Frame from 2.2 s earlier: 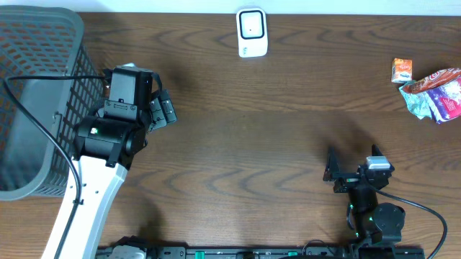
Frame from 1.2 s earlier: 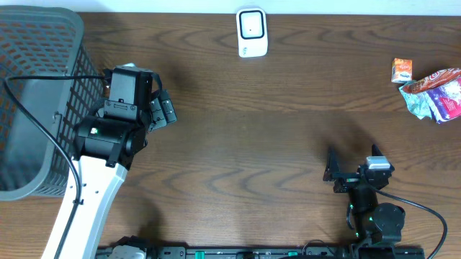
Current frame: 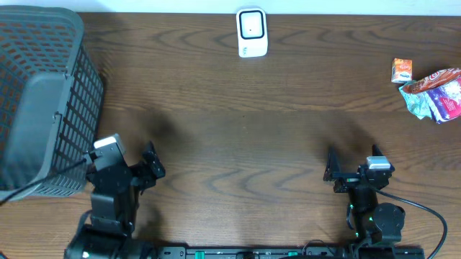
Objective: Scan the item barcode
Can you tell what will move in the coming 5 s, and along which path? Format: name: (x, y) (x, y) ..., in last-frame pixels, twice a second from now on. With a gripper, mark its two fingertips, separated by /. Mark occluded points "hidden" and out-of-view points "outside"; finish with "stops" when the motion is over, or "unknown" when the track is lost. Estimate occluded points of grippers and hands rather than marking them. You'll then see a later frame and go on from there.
robot's left gripper: (112, 153)/(150, 143) (114, 152)/(150, 142) (113, 148)/(147, 140) (119, 146)/(154, 141) (123, 147)/(160, 145) (127, 146)/(165, 148) stops

